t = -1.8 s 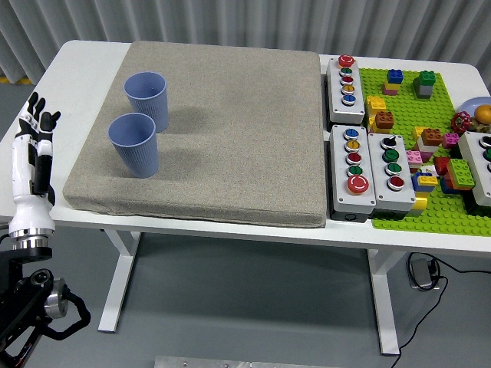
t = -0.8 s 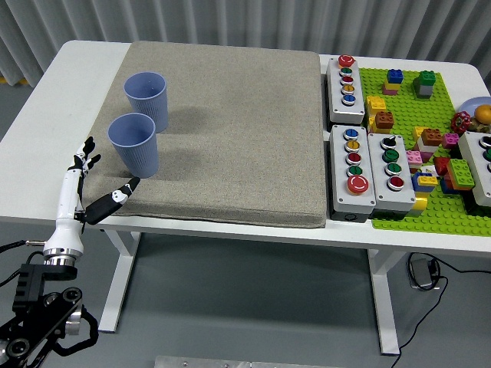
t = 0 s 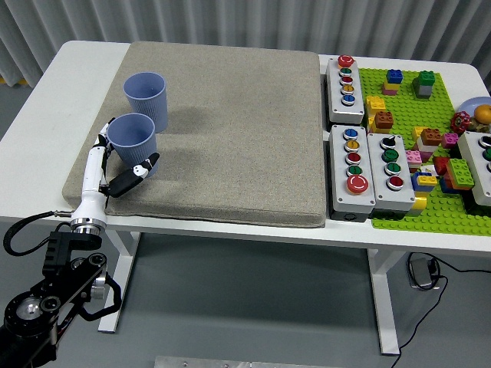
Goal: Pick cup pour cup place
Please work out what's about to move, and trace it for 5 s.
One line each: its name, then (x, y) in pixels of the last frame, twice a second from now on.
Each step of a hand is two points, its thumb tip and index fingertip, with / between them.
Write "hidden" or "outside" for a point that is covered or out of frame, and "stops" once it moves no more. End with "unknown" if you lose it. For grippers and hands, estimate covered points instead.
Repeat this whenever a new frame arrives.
blue ribbed cup: (135, 143) (134, 143) (134, 143) (135, 143) (137, 143) (137, 143) (137, 144) (135, 143) (118, 122) (100, 97) (98, 78)
white and black robot hand: (157, 154)/(114, 119) (153, 143)/(107, 108) (158, 146)/(114, 112) (161, 146)/(118, 111) (165, 145)/(122, 111) (164, 144)/(126, 116) (164, 144)/(128, 119) (162, 141)/(126, 115) (145, 123)/(108, 92) (128, 103)/(91, 67) (125, 89)/(91, 48)

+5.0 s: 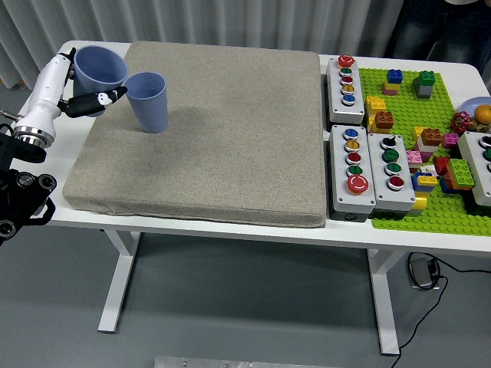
blue ribbed cup: (98, 78) (105, 71) (106, 67) (106, 60) (104, 59) (104, 61) (108, 61) (110, 61) stops
white and black robot hand: (125, 89)/(91, 48) (132, 88)/(104, 45) (132, 86)/(108, 42) (129, 82)/(110, 36) (126, 83)/(112, 35) (124, 87)/(114, 38) (127, 88)/(121, 39) (127, 88)/(124, 40) (126, 87)/(125, 38) (126, 85)/(126, 36) (126, 85)/(129, 37)

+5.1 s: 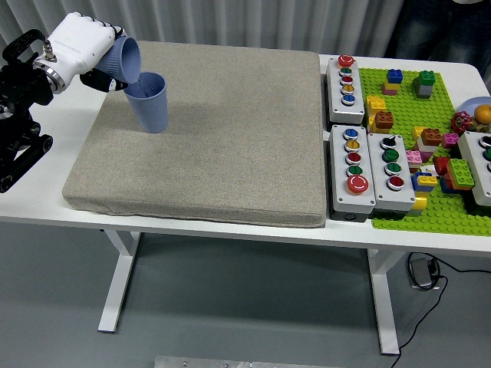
blue ribbed cup: (111, 57) (110, 53) (113, 54) (102, 32) (89, 17) (86, 47) (92, 103) (107, 128) (125, 139) (130, 141) (133, 144)
white and black robot hand: (126, 85)/(130, 38) (124, 80)/(130, 33) (126, 82)/(132, 35) (124, 58)/(108, 10) (121, 29)/(81, 1) (119, 53)/(73, 15) (122, 103)/(75, 77) (134, 124)/(89, 102) (152, 136)/(110, 112) (156, 138)/(116, 114) (159, 142)/(121, 118)

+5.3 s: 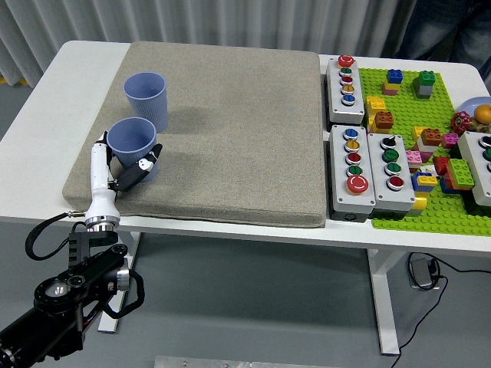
white and black robot hand: (160, 146)/(122, 121) (160, 145)/(122, 120) (159, 142)/(124, 116) (159, 142)/(125, 115) (163, 144)/(129, 116) (166, 148)/(126, 116) (168, 153)/(125, 116) (170, 157)/(127, 116) (167, 160)/(123, 117) (164, 161)/(120, 116) (162, 165)/(118, 118)

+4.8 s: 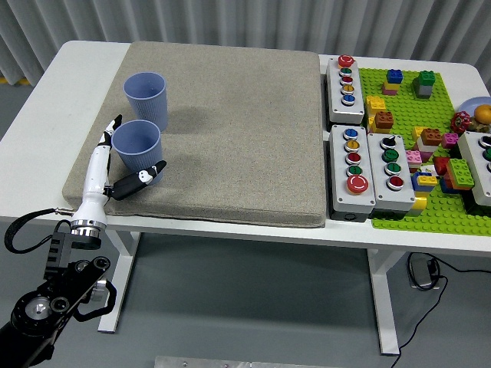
white and black robot hand: (164, 163)/(120, 116) (159, 168)/(114, 121) (140, 158)/(89, 108) (97, 117)/(46, 70) (35, 81)/(42, 70) (13, 81)/(34, 78) (2, 100)/(16, 90) (0, 103)/(8, 90) (0, 99)/(8, 87) (4, 88)/(17, 85) (31, 90)/(41, 87)

